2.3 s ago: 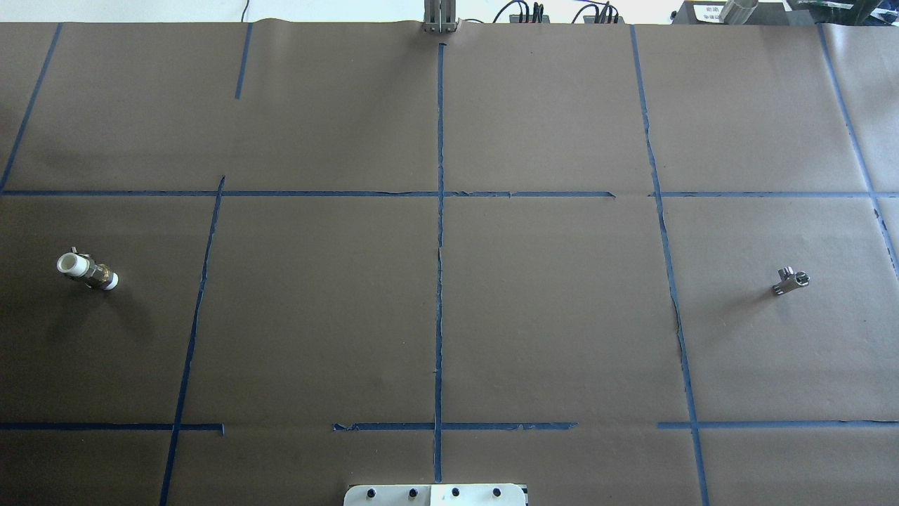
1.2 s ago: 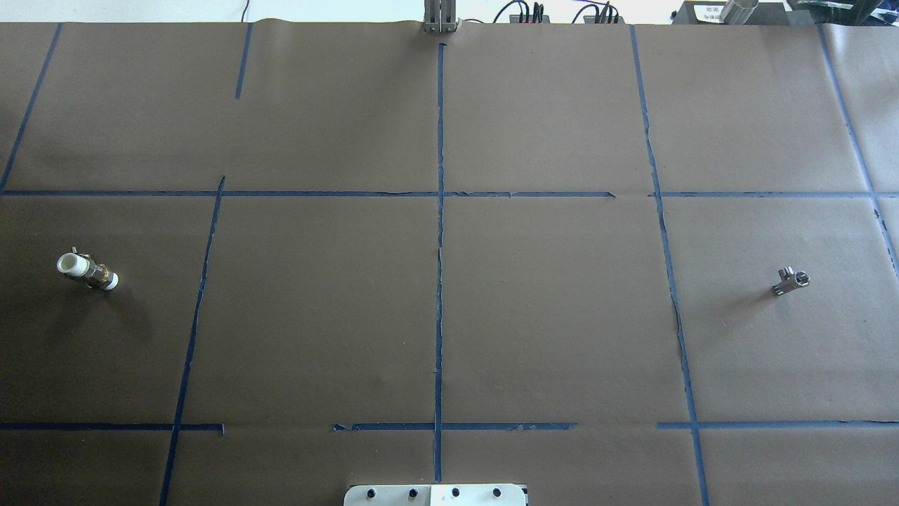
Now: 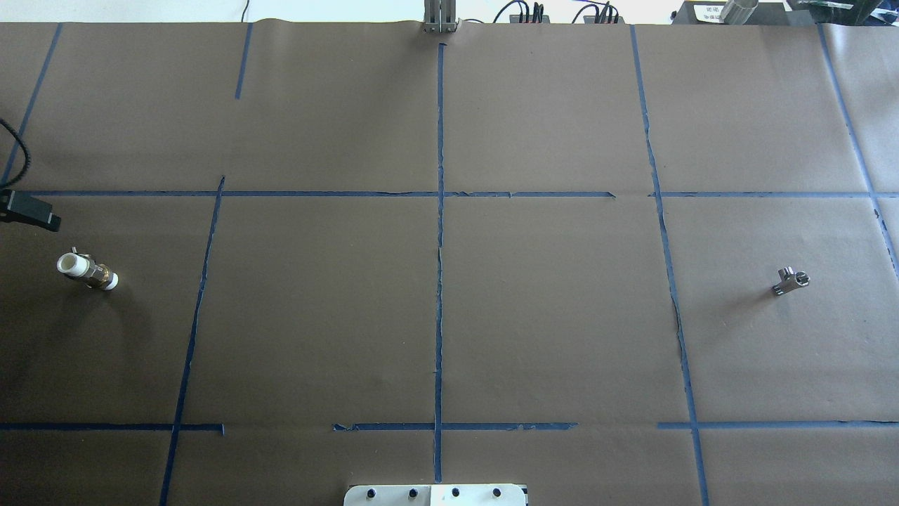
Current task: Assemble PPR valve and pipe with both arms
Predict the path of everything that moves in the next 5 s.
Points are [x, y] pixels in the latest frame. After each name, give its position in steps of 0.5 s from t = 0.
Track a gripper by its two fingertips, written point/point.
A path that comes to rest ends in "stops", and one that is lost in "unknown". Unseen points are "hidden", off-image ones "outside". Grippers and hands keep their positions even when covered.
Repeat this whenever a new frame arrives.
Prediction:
white and brass PPR valve: [87, 271] [87, 271] [87, 271] [88, 270] [90, 266] [150, 264] [239, 264] [368, 248] [427, 249] [435, 258] [435, 261]
robot's left gripper: outside/[55, 225] [36, 247]/[90, 250] [42, 262]/[95, 266] [56, 266]/[90, 268] [63, 262]/[83, 264] [86, 248]/[107, 247] [219, 254]/[243, 252] [369, 244]/[392, 240] [421, 241]/[442, 238] [426, 254]/[447, 251] [425, 255]/[447, 253]

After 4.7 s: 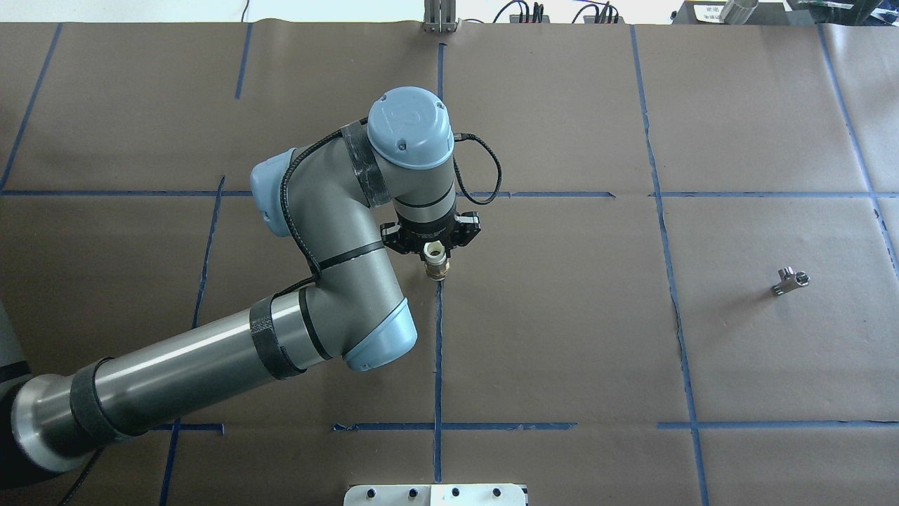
robot's left gripper: [426, 255]/[447, 252] [423, 256]/[449, 252] [415, 252]/[455, 247] [389, 248]/[446, 242] [265, 229]/[322, 236] [56, 182]/[108, 201] outside outside outside outside outside
robot's right gripper: outside outside outside outside outside outside outside outside [834, 223]/[884, 220] [788, 262]/[837, 258] [777, 276]/[823, 270]

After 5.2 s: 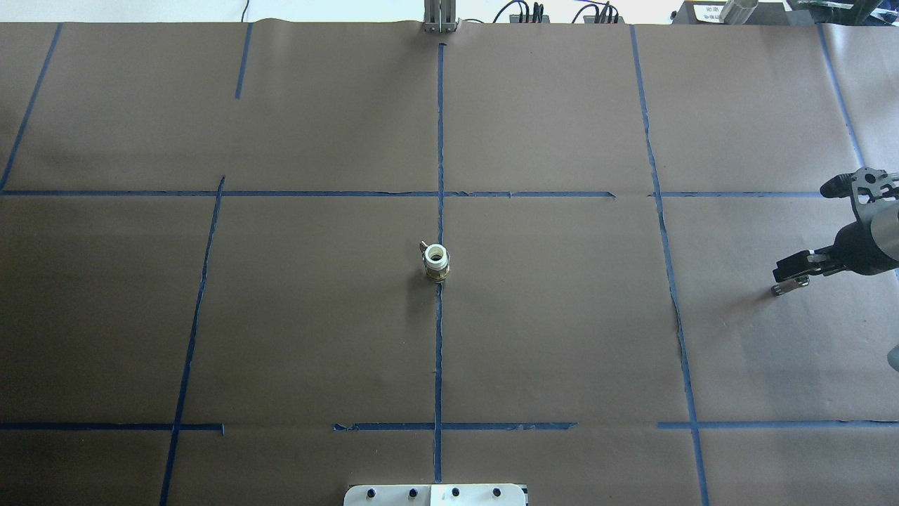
chrome pipe fitting: [791, 281] [791, 281] [786, 278] [770, 267] [676, 219] [545, 209] [442, 207] [427, 225] hidden hidden hidden
robot's right gripper: [776, 277]/[820, 271] [779, 280]/[807, 276] [784, 282]/[799, 279] [762, 266]/[778, 264] [669, 216]/[688, 220] [540, 200]/[558, 211] [441, 198]/[455, 210] [424, 220]/[438, 233] [428, 225]/[441, 238] [426, 235]/[440, 246] [427, 236]/[441, 248]

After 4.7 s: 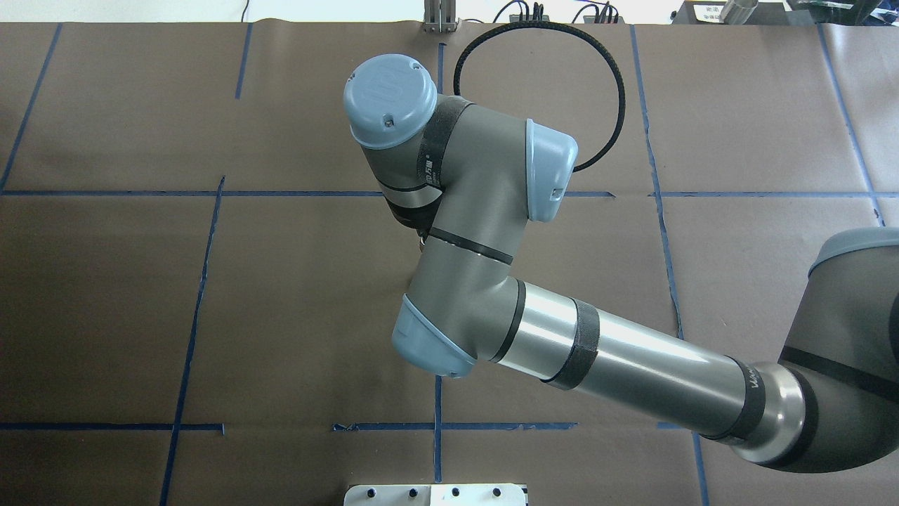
robot's right gripper: [426, 235]/[440, 247] [428, 237]/[441, 249] [428, 240]/[442, 252] [430, 243]/[444, 254] [432, 249]/[445, 260] [428, 247]/[449, 263] [415, 234]/[462, 264] [459, 200]/[512, 221] [607, 150]/[667, 157] [816, 170]/[878, 161] outside

